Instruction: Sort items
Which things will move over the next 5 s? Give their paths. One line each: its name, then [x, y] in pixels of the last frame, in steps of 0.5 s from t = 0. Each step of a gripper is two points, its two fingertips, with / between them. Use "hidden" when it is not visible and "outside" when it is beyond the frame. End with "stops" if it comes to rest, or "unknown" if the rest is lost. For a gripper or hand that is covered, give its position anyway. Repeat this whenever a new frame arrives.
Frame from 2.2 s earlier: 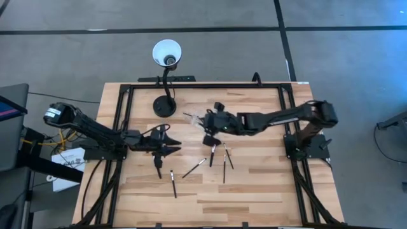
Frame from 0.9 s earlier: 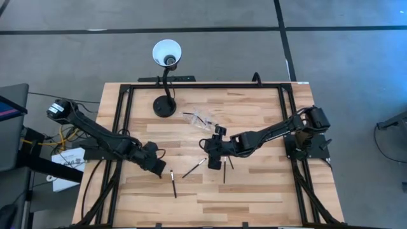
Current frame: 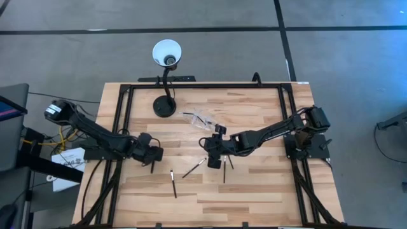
thick round-headed makeup brush: [154, 161] [159, 157] [163, 153] [168, 148] [172, 137] [175, 133] [176, 133] [178, 131] [181, 123] [187, 117] [191, 114]
robot's left gripper: [154, 151]/[157, 151] [160, 150]/[163, 152] [166, 152]/[168, 153] [170, 143]/[171, 144] [173, 135]/[173, 136] [176, 130]/[177, 132] [176, 131]/[177, 133] [176, 130]/[176, 133] [174, 124]/[175, 127] [174, 123]/[175, 127] [176, 127]/[177, 129]
robot's right gripper: [205, 150]/[206, 143] [205, 149]/[206, 143] [203, 148]/[205, 142] [195, 151]/[195, 143] [204, 145]/[203, 137] [177, 139]/[177, 132] [169, 137]/[169, 130] [168, 135]/[168, 133] [172, 126]/[172, 125] [194, 110]/[194, 109] [192, 117]/[193, 115]

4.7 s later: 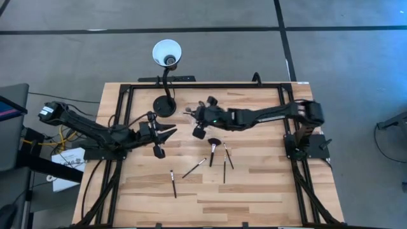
thick round-headed makeup brush: [190, 114] [192, 114] [194, 116] [195, 116] [197, 115] stops
robot's left gripper: [176, 126]/[177, 129] [177, 127]/[177, 129] [178, 133]/[179, 135] [179, 156]/[178, 158] [178, 161]/[178, 163] stops
robot's right gripper: [192, 114]/[192, 112] [193, 116]/[194, 114] [195, 118]/[196, 116] [194, 120]/[197, 115] [206, 136]/[209, 130] [223, 149]/[227, 145] [225, 147]/[229, 144] [225, 148]/[227, 145] [227, 148]/[229, 145] [230, 148]/[231, 146] [222, 146]/[222, 146]

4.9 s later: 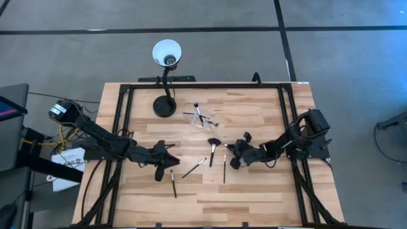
slim pale-tipped makeup brush: [231, 150] [204, 142] [190, 139] [188, 136] [187, 135] [187, 133] [185, 131] [184, 131] [183, 128] [181, 116] [181, 112]
robot's left gripper: [180, 161]/[180, 163] [185, 156]/[185, 158] [185, 138]/[185, 143] [183, 133]/[183, 138] [183, 129]/[184, 134] [183, 129]/[183, 133] [183, 127]/[183, 132] [183, 129]/[183, 130] [183, 128]/[183, 128] [181, 116]/[181, 116] [178, 111]/[178, 111]
robot's right gripper: [227, 147]/[227, 146] [202, 141]/[202, 141] [189, 139]/[189, 138] [187, 135]/[187, 135] [186, 135]/[187, 134] [186, 132]/[187, 132] [184, 132]/[184, 132] [184, 132]/[184, 132] [184, 134]/[185, 130] [197, 127]/[199, 121] [199, 133]/[201, 126]

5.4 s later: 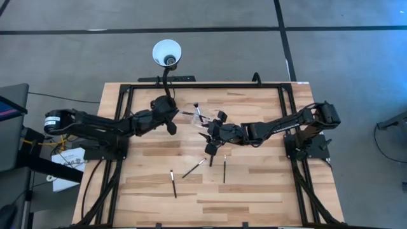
thin black makeup brush: [225, 169] [225, 169] [225, 169] [225, 169] [225, 169] hidden [225, 164] [225, 162] [217, 151] [197, 136] [186, 127]
robot's left gripper: [178, 109]/[179, 110] [181, 113]/[182, 115] [182, 129]/[183, 132] [182, 131]/[183, 133] [182, 131]/[183, 133] [182, 126]/[182, 129] [182, 125]/[182, 127] [182, 125]/[182, 128] [182, 128]/[183, 130] [184, 137]/[183, 140] [182, 130]/[181, 134]
robot's right gripper: [199, 133]/[201, 126] [199, 134]/[202, 127] [206, 144]/[209, 138] [220, 154]/[224, 150] [224, 156]/[228, 153] [220, 161]/[224, 158] [222, 161]/[227, 158] [224, 157]/[224, 157] [219, 152]/[219, 152] [194, 132]/[194, 132] [188, 127]/[188, 126]

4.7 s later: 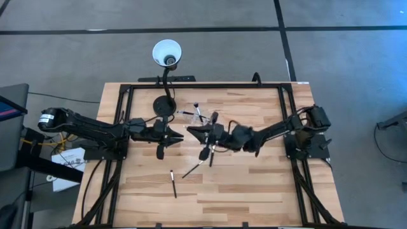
thin black makeup brush: [188, 130] [184, 125] [176, 125] [167, 124] [175, 123] [182, 122] [186, 119] [191, 114] stops
robot's left gripper: [184, 137]/[183, 139] [181, 127]/[180, 134] [181, 124]/[180, 133] [181, 125]/[181, 129] [182, 125]/[182, 125] [182, 122]/[182, 123] [187, 120]/[187, 120] [190, 112]/[190, 112] [189, 112]/[190, 114] [189, 111]/[191, 114] [187, 109]/[191, 114]
robot's right gripper: [188, 128]/[188, 128] [185, 125]/[185, 124] [168, 122]/[168, 121] [167, 123]/[167, 122] [166, 123]/[167, 118] [187, 127]/[189, 119] [214, 145]/[217, 138] [211, 150]/[213, 144] stops

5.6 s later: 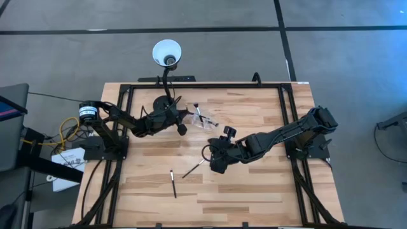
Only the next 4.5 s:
robot's left gripper: [189, 111]/[189, 112] [188, 110]/[190, 113] [188, 111]/[191, 115] [189, 111]/[191, 115] [188, 113]/[191, 116] [188, 113]/[190, 116] [183, 119]/[185, 123] [179, 136]/[180, 140] stops
robot's right gripper: [211, 149]/[213, 144] [211, 149]/[213, 144] [193, 136]/[195, 132] [188, 118]/[188, 117] [186, 114]/[186, 114] [186, 113]/[186, 113] [194, 124]/[194, 124] [205, 150]/[206, 147] [210, 147]/[216, 144] [210, 151]/[215, 149]

